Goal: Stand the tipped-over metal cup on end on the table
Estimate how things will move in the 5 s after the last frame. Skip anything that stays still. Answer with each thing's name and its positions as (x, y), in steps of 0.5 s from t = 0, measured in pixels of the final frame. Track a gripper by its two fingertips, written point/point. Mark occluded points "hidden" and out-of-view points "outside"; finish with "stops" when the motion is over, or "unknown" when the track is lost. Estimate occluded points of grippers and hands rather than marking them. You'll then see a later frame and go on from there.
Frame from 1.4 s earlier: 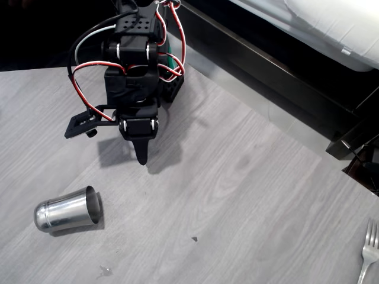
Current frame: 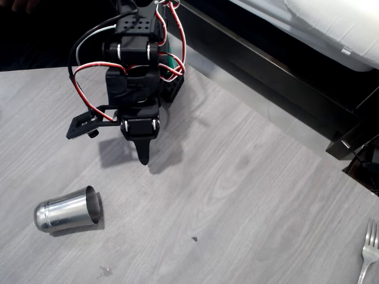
metal cup: (67, 211) (67, 211) (67, 211) (67, 211) (63, 213) (53, 218) (43, 222) (62, 230) (91, 254) (105, 258) (109, 258)
gripper: (144, 165)/(144, 165) (114, 165)/(114, 166) (33, 195)/(30, 206) (44, 192)/(38, 233) (57, 198)/(53, 238) (55, 208)/(54, 235) (50, 211)/(48, 233) (21, 244)/(32, 263) (59, 274)/(84, 282) (82, 274)/(108, 279) (89, 274)/(117, 279)

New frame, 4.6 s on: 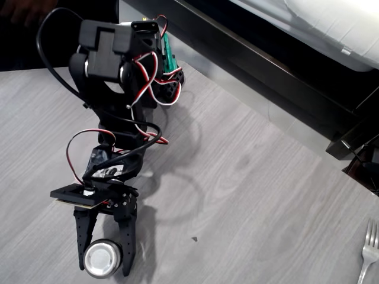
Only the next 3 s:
gripper: (84, 274)/(110, 279) (89, 273)/(123, 280) (41, 268)/(67, 278) (106, 209)/(106, 209) (134, 195)/(134, 195) (141, 181)/(141, 181) (146, 168)/(146, 168)

